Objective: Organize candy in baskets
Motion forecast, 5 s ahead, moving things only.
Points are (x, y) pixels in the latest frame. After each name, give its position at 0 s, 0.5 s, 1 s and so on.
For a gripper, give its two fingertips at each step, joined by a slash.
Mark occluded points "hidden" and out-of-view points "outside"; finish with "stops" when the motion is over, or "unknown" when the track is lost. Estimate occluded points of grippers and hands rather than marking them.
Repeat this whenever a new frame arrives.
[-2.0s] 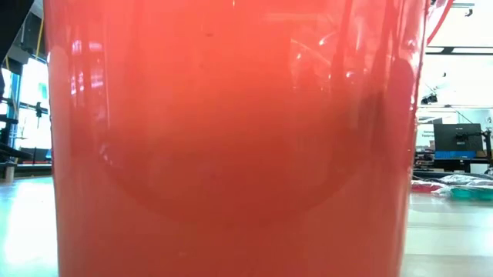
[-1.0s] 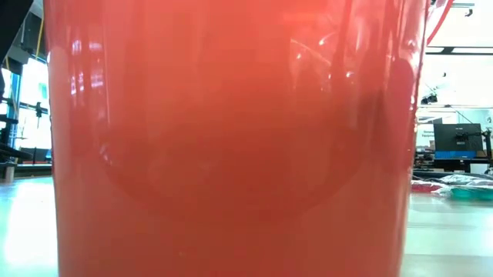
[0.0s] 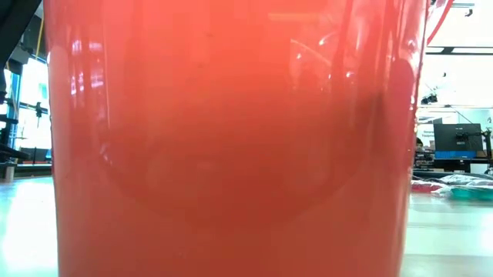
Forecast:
right gripper: outside outside outside outside (485, 38)/(491, 42) (465, 35)/(477, 42) (464, 35)/(479, 42) (464, 35)/(478, 42) (457, 37)/(471, 43) (482, 39)/(488, 44) (485, 43)/(491, 46)

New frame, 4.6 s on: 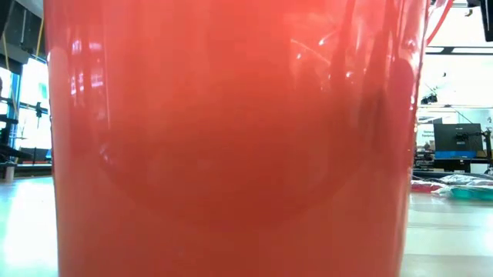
right gripper: (488, 40)/(491, 45) (484, 44)/(490, 46) (480, 48)/(487, 47) (486, 59)/(491, 57) (491, 65)/(491, 65) (491, 65)/(491, 65) (491, 65)/(491, 65) (491, 67)/(491, 67) (490, 69)/(491, 69) (488, 71)/(491, 72) (473, 67)/(484, 69)

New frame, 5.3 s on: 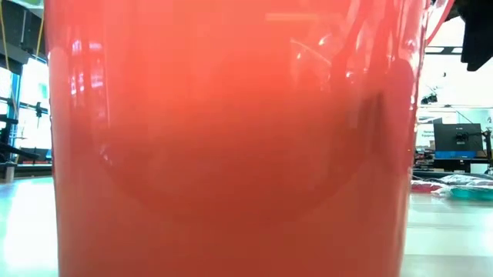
right gripper: (464, 62)/(472, 71) (458, 64)/(469, 72) (452, 65)/(463, 72) (451, 65)/(462, 73) (455, 65)/(467, 73) (457, 63)/(471, 71) (475, 62)/(484, 70) (486, 67)/(491, 72) (488, 73)/(491, 73) stops

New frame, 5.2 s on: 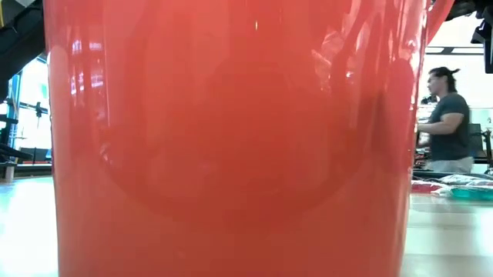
right gripper: (487, 73)/(491, 73) (489, 73)/(491, 73) (489, 72)/(491, 73) (486, 73)/(491, 73) (481, 72)/(491, 70) (477, 70)/(485, 69) (467, 68)/(475, 71) (452, 65)/(466, 73) (453, 71)/(468, 78) (460, 72)/(476, 78) (468, 72)/(484, 79)

